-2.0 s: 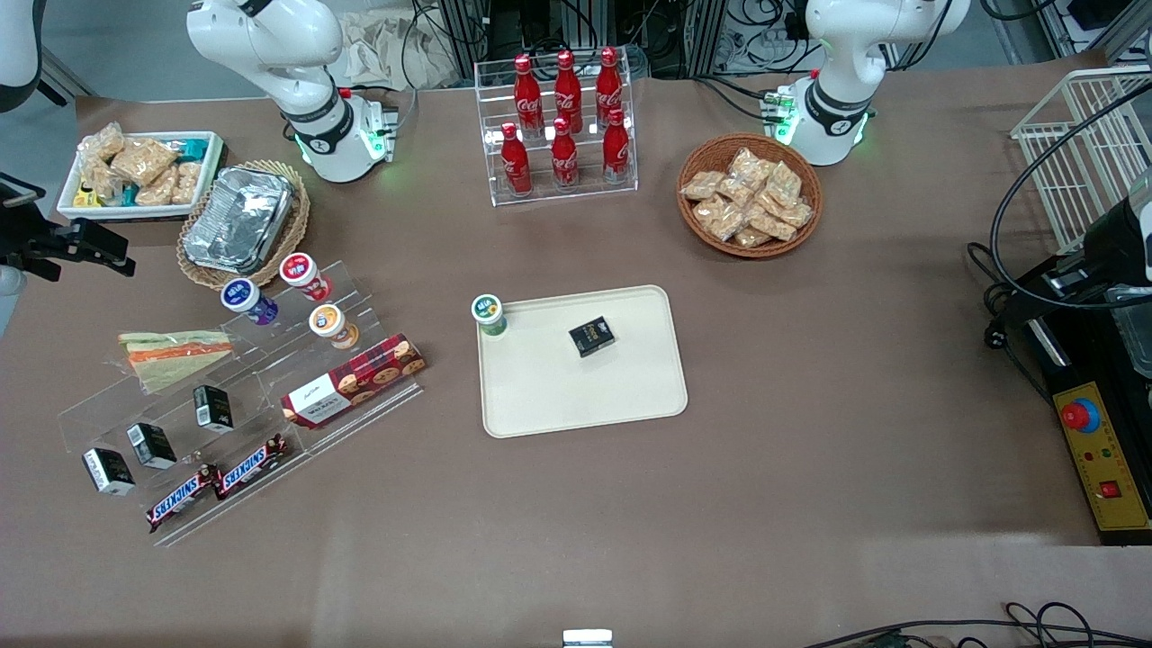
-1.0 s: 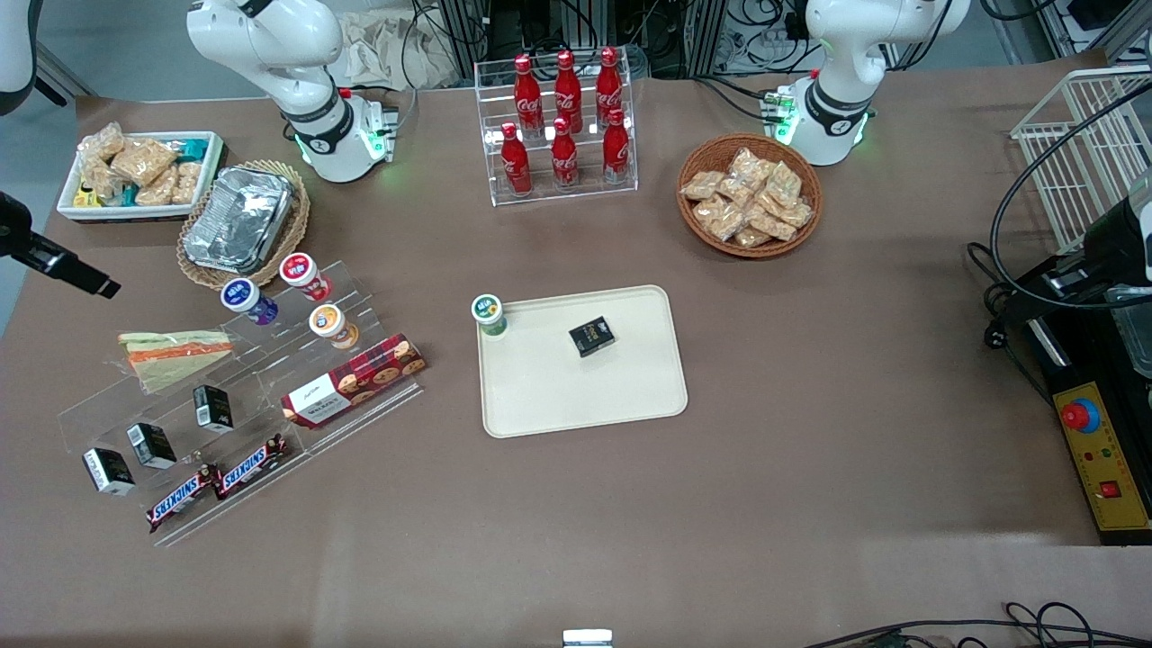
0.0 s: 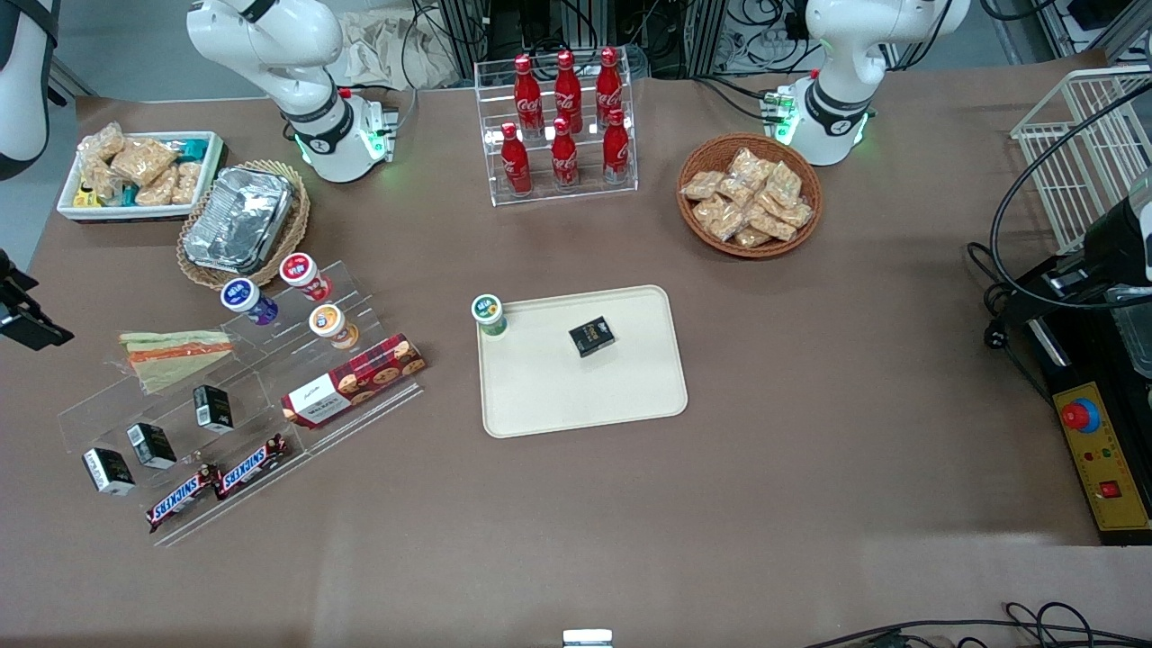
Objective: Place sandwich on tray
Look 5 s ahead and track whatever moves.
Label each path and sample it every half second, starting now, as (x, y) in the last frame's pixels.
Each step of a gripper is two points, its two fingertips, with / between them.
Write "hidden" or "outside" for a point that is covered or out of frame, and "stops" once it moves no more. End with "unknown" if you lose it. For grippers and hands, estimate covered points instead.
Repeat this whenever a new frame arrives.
gripper: (35, 290)/(66, 339) (42, 285)/(72, 334) (44, 283)/(74, 333) (52, 264)/(82, 314) (66, 277)/(90, 328) (91, 311)/(103, 360) (109, 314)/(118, 362) (131, 330)/(138, 374) (143, 334)/(151, 378) (157, 341)/(164, 380) (163, 355)/(168, 373)

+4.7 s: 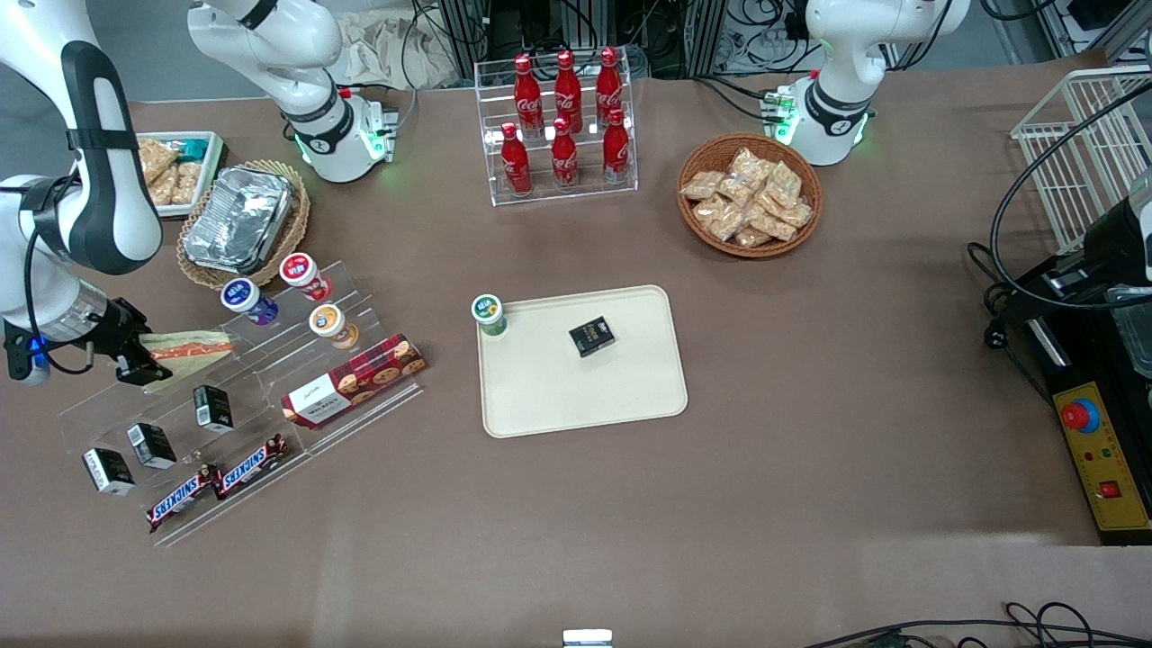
wrapped triangular sandwich: (173, 356) (160, 363) (119, 374) (129, 367) (204, 357) (298, 347) (396, 340) (487, 331) (538, 366) (563, 411) (582, 416)
gripper: (161, 347)/(167, 377) (152, 358)/(156, 377) (103, 376)/(109, 385) (112, 370)/(120, 379) (201, 349)/(214, 354) (307, 331)/(323, 331) (393, 326)/(408, 322) (480, 333)/(491, 326) (537, 375)/(544, 366) (563, 424)/(567, 415) (593, 417)/(594, 408)

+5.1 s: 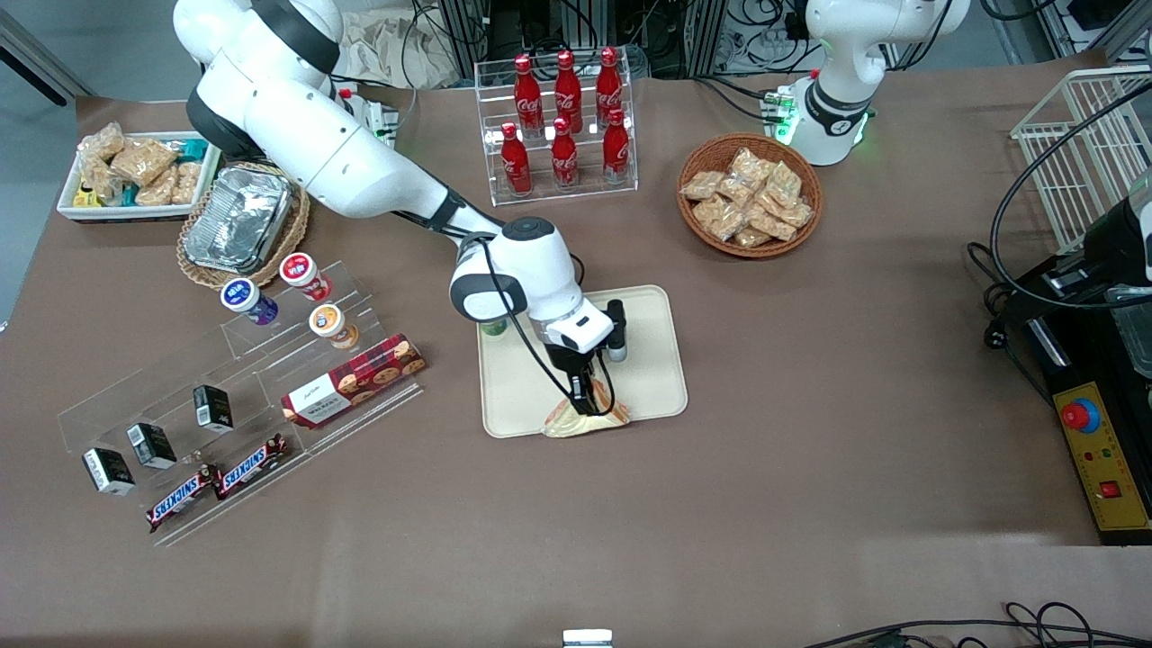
gripper: (595, 416)/(595, 407) (591, 409)/(591, 400) (585, 406)/(586, 396) (583, 412)/(585, 378) (561, 399)/(574, 358) (508, 340)/(538, 299) (381, 323)/(436, 292) (250, 347)/(314, 330) (130, 351)/(199, 345) (76, 327)/(140, 334) (23, 300)/(89, 312)

